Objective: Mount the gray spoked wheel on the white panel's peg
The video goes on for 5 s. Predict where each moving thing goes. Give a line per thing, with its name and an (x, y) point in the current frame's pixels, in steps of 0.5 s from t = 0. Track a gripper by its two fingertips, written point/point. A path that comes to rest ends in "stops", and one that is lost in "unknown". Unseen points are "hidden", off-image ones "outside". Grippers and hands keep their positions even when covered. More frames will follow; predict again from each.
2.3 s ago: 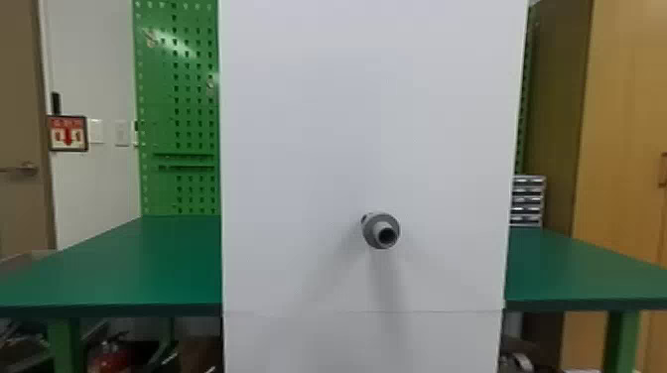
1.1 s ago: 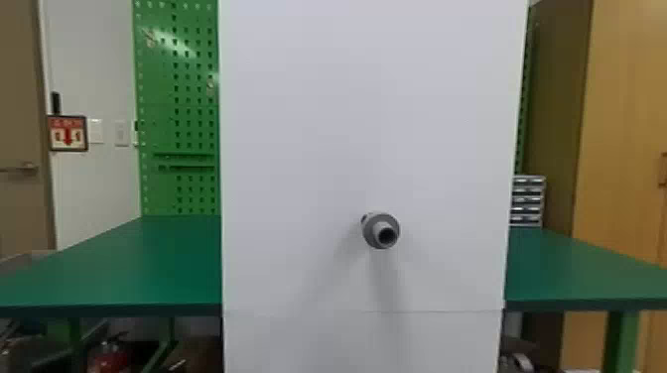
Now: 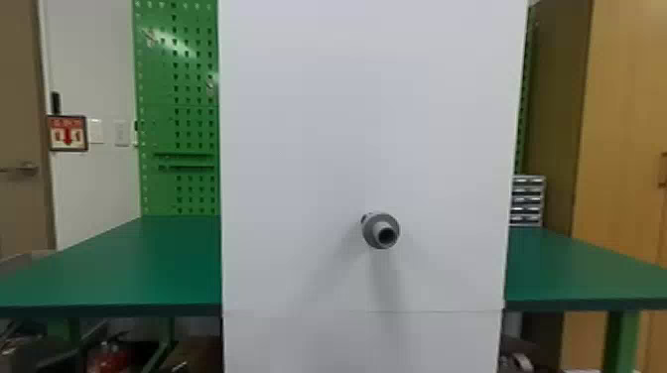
gray spoked wheel: hidden hidden hidden (363, 335) (361, 310) (376, 281) (383, 258) (386, 240) stops
right gripper: outside outside outside (444, 309)/(460, 306) (444, 284)/(460, 282) (458, 259)/(473, 257) (465, 241)/(480, 240) (468, 226)/(485, 227) stops

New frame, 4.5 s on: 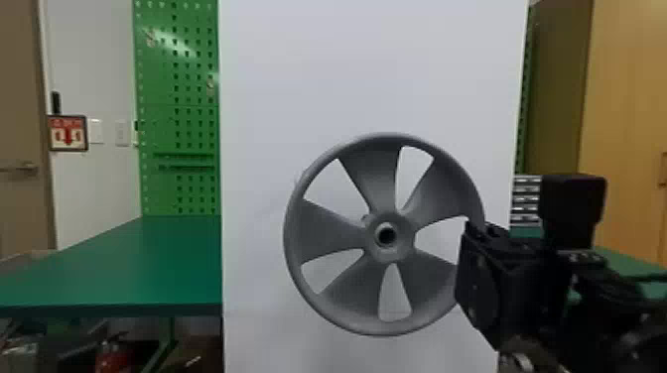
right gripper: (467, 222)/(484, 223) (467, 223)/(484, 224) (468, 224)/(484, 225) (468, 226)/(483, 227) (467, 227)/(483, 228) (467, 229)/(483, 230) (467, 231)/(483, 232) (466, 233)/(483, 235) stops

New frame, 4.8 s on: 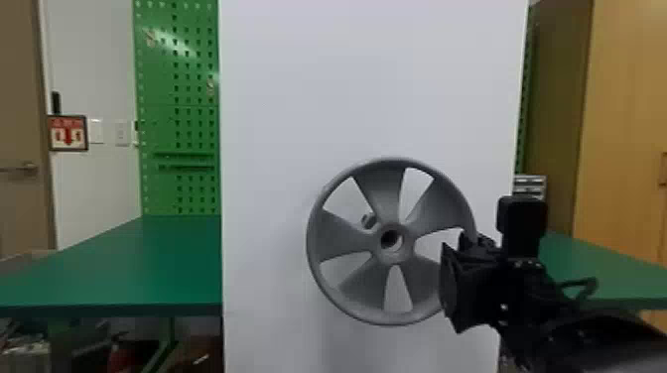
right gripper: (462, 232)/(478, 234) (461, 230)/(477, 232) (460, 228)/(476, 229) (460, 227)/(475, 228) (459, 227)/(474, 228) (456, 225)/(471, 226) (454, 225)/(469, 226) (451, 225)/(470, 226) (447, 224)/(471, 226) (444, 224)/(473, 225) (435, 230)/(486, 231)

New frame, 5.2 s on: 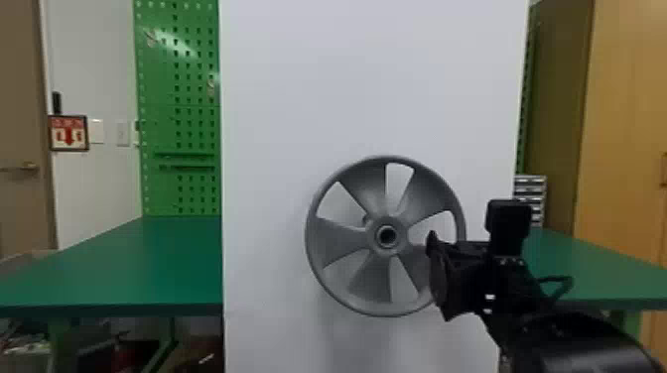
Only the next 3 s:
right gripper: (431, 232)/(492, 233) (430, 269)/(494, 271) (429, 306)/(497, 308) (427, 343)/(499, 345) outside outside outside

